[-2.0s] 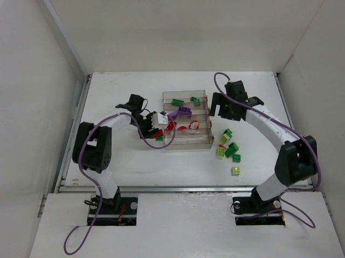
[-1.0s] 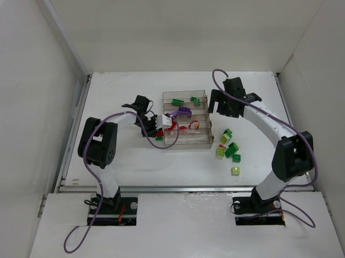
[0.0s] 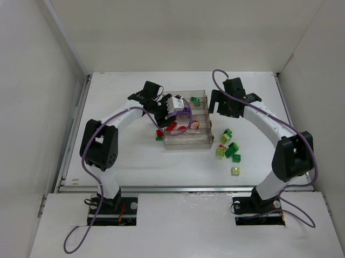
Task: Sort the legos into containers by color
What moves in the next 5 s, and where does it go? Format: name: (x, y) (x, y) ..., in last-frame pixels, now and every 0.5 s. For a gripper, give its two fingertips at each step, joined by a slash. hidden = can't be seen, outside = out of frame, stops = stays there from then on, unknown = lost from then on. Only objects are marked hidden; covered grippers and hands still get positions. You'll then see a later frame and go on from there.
small red brick: (160, 133) (160, 133) (160, 133) (160, 132) (161, 131) (159, 128) (152, 123) (171, 123) (184, 124) (187, 123) (187, 123)
robot's left gripper: (169, 111)/(171, 125) (158, 116)/(159, 123) (158, 128)/(157, 139) (159, 128)/(159, 136) (160, 126)/(160, 135) (161, 128)/(161, 133) (151, 122)/(153, 126) (172, 113)/(173, 121) (162, 103)/(168, 114) (149, 133)/(154, 145) (156, 130)/(161, 140)
robot's right gripper: (210, 111)/(227, 115) (209, 111)/(226, 115) (209, 112)/(226, 115) (209, 112)/(226, 115) (209, 113)/(226, 116) (209, 113)/(226, 116) (209, 113)/(225, 116) (209, 114)/(226, 117) (196, 110)/(214, 110) (192, 113)/(209, 113) (197, 105)/(214, 107)

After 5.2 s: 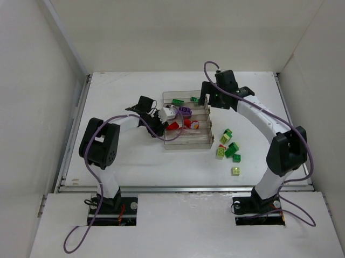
square green brick: (228, 132) (228, 132) (228, 132) (228, 132) (228, 132) (228, 132) (228, 132) (228, 132) (227, 126) (224, 113) (209, 104)
long lime brick: (225, 139) (225, 139) (225, 139) (225, 139) (225, 139) (225, 139) (225, 139) (224, 139) (222, 132) (218, 118) (202, 107)
thin green brick: (229, 135) (229, 135) (229, 135) (229, 135) (229, 135) (229, 135) (229, 135) (228, 135) (226, 129) (222, 115) (208, 105)
robot's left gripper: (160, 129)/(162, 135) (154, 128)/(155, 130) (163, 89)/(165, 91) (172, 93)/(179, 103) (170, 74)/(182, 88) (134, 70)/(155, 79) (130, 94)/(151, 101) (132, 95)/(153, 103) (134, 96)/(154, 103) (153, 104)/(166, 120) (184, 106)/(190, 127)
robot's right gripper: (199, 103)/(216, 105) (201, 98)/(217, 101) (203, 88)/(218, 92) (211, 90)/(227, 94) (223, 103)/(239, 108) (224, 124)/(237, 129) (220, 128)/(235, 132) (220, 132)/(231, 135) (223, 134)/(229, 136) (228, 118)/(235, 121) (205, 96)/(211, 99)

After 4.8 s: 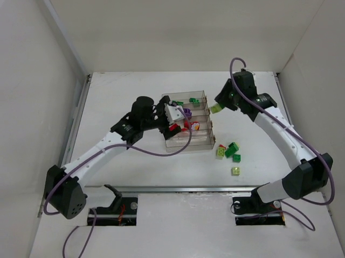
square green brick: (222, 105) (205, 103) (202, 102) (205, 101) hidden hidden (186, 100) stops
long lime brick: (215, 109) (197, 105) (195, 104) (196, 103) hidden hidden hidden (181, 106) (183, 113) (186, 121) (186, 122)
thin green brick: (220, 106) (203, 104) (200, 103) (201, 103) hidden hidden hidden (187, 105) (190, 113) (194, 122) (194, 122)
robot's left gripper: (174, 109)/(181, 129) (190, 97)/(196, 117) (194, 101)/(196, 108) (193, 103)/(195, 109) (187, 103)/(190, 109) (165, 106)/(170, 111) (160, 109)/(165, 114) (169, 108)/(173, 113) (190, 114)/(190, 121) (190, 124)/(189, 131) (190, 124)/(189, 131)
robot's right gripper: (217, 98)/(223, 102) (199, 94)/(205, 98) (195, 94)/(201, 99) (200, 96)/(206, 101) (204, 102)/(210, 106) (190, 98)/(197, 99) (185, 94)/(197, 94) (189, 92)/(205, 91) (200, 117)/(211, 104) (197, 132)/(203, 113) (189, 128)/(192, 113)

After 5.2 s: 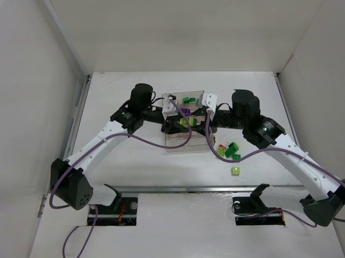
long lime brick: (187, 122) (187, 121) (187, 120) (181, 117) (174, 115) (166, 114) (166, 116) (165, 118) hidden (173, 146) (174, 147)
thin green brick: (195, 122) (195, 121) (195, 120) (194, 120) hidden hidden hidden (189, 101) stops
robot's left gripper: (190, 123)/(189, 130) (190, 122)/(190, 129) (190, 121)/(190, 128) (184, 118)/(184, 125) (174, 114)/(176, 121) (158, 111)/(162, 117) (155, 109)/(159, 114) (163, 122)/(165, 128) (173, 137)/(173, 143) (178, 120)/(179, 137) (173, 126)/(176, 142)
robot's right gripper: (188, 127)/(190, 114) (189, 126)/(191, 114) (189, 124)/(191, 116) (194, 124)/(197, 117) (195, 111)/(200, 107) (190, 89)/(196, 88) (187, 91)/(197, 90) (191, 92)/(206, 91) (209, 100)/(226, 100) (228, 104)/(246, 110) (231, 122)/(248, 129)

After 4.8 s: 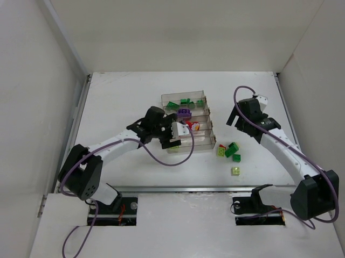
long green brick: (230, 152) (230, 152) (230, 152) (230, 151) (230, 147) (229, 128) (209, 113) (204, 109) (204, 109) (199, 108) hidden
robot's left gripper: (174, 125)/(177, 142) (167, 126)/(171, 142) (164, 124)/(169, 140) (163, 124)/(168, 140) (165, 119)/(172, 135) (175, 112)/(181, 128) (200, 105)/(204, 124) (201, 109)/(203, 116) (201, 110)/(203, 116) (196, 109)/(197, 115) (179, 101)/(182, 105)
robot's right gripper: (232, 121)/(250, 128) (231, 122)/(248, 130) (229, 135)/(245, 144) (225, 141)/(240, 149) (227, 143)/(235, 147) (232, 114)/(239, 119) (205, 99)/(211, 105) (201, 98)/(206, 105) (201, 99)/(207, 105) (208, 99)/(215, 105) (214, 98)/(221, 103)

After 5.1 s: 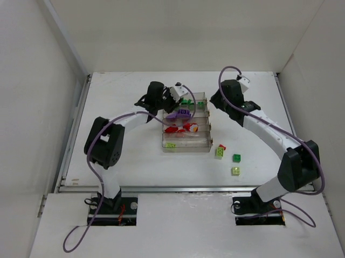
green and lime brick stack: hidden hidden hidden (212, 122) (212, 126) (205, 130) (200, 131) (199, 129) (195, 126) (191, 123) (190, 120)
robot's left gripper: (177, 101)/(179, 104) (172, 93)/(177, 102) (174, 89)/(180, 101) (184, 96)/(187, 108) (190, 117)/(189, 135) (199, 122)/(193, 133) (200, 125)/(196, 131) (201, 127)/(197, 133) (199, 128)/(197, 132) (193, 121)/(191, 127) (191, 117)/(190, 124)
robot's right gripper: (213, 97)/(221, 102) (212, 94)/(220, 99) (212, 91)/(219, 95) (204, 109)/(211, 107) (207, 130)/(210, 120) (201, 136)/(201, 126) (197, 137)/(196, 128) (195, 135)/(194, 126) (194, 136)/(193, 124) (193, 128)/(199, 113) (188, 127)/(193, 116)

